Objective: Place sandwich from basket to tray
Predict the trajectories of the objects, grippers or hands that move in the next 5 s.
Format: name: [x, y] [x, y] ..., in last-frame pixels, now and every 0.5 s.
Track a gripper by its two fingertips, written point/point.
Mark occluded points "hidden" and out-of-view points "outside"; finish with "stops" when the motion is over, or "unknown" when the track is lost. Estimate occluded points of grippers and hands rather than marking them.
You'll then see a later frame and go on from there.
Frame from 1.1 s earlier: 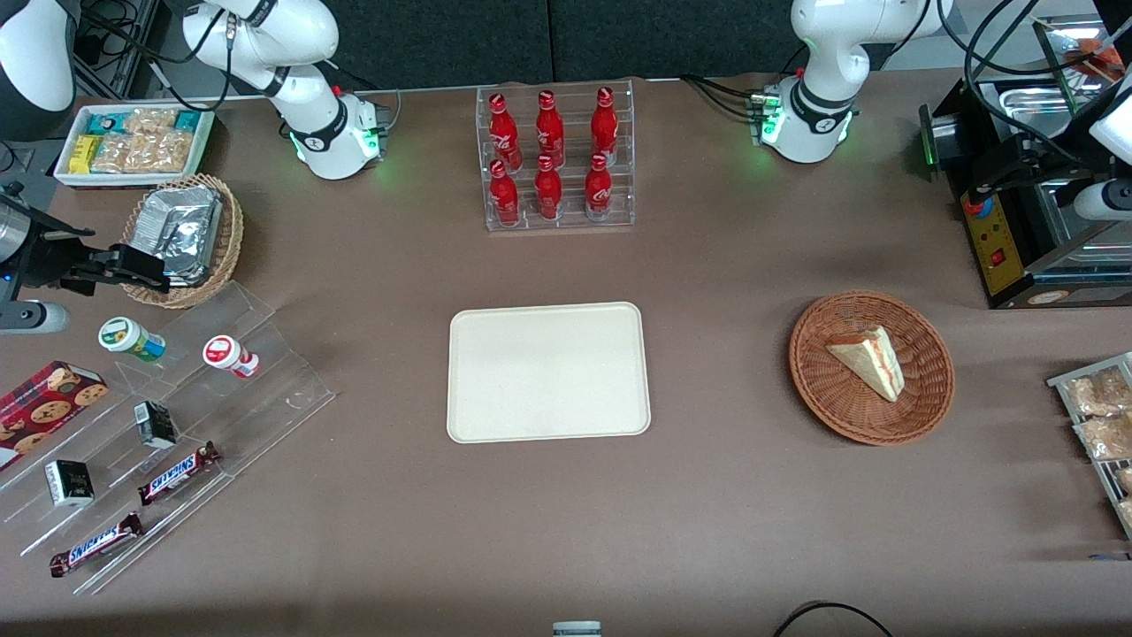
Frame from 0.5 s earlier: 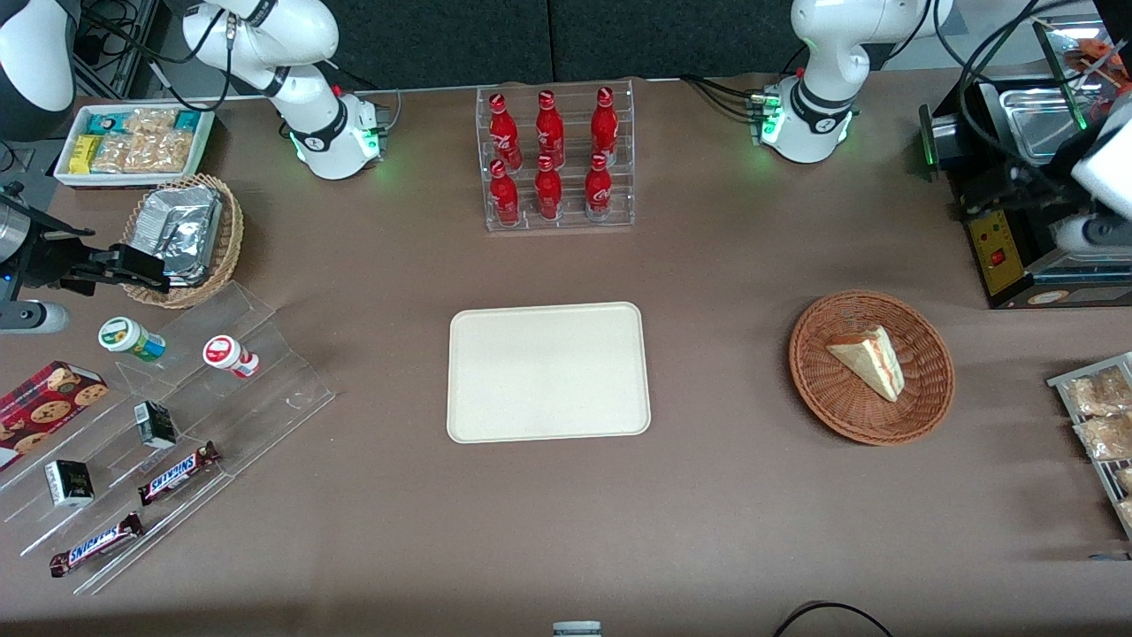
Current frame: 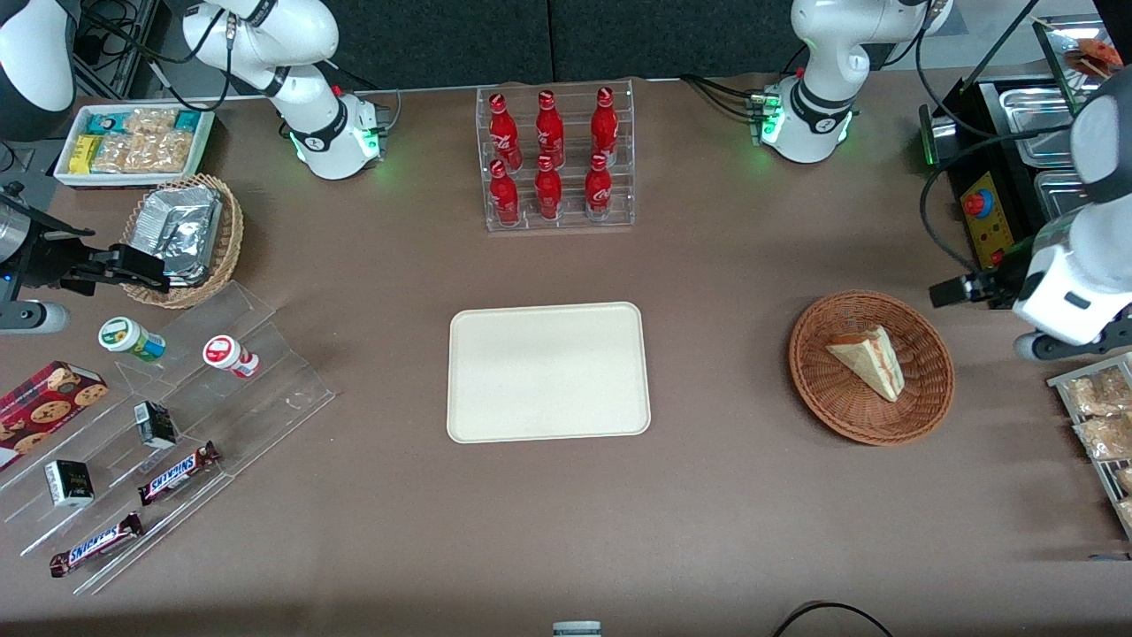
triangular sandwich: [870, 361] [870, 361] [870, 361] [870, 361] [870, 361] [868, 364] [841, 356] [782, 335] [654, 333] [595, 347] [570, 349]
gripper: [936, 300]/[1002, 286] [918, 346]/[969, 320] [881, 360]/[916, 329] [865, 360]/[895, 328] [859, 357]/[884, 325] [865, 356]/[874, 344] [860, 338]/[867, 331] [773, 304]/[781, 300] [634, 294]/[643, 292] [594, 318]/[601, 317] [568, 321]/[575, 320]

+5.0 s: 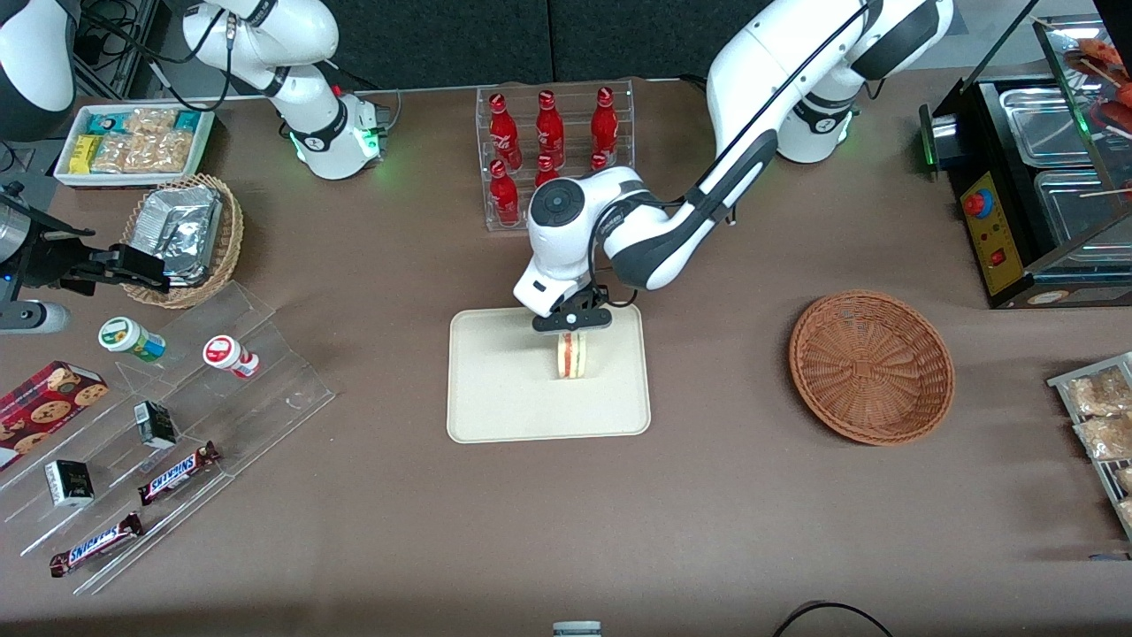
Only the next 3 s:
gripper: [568, 319]/[576, 319] [568, 333]/[576, 331] [558, 338]/[583, 334] [553, 326]/[603, 314] [640, 290]/[699, 267] [789, 252]/[858, 231] [957, 191]/[1035, 180]

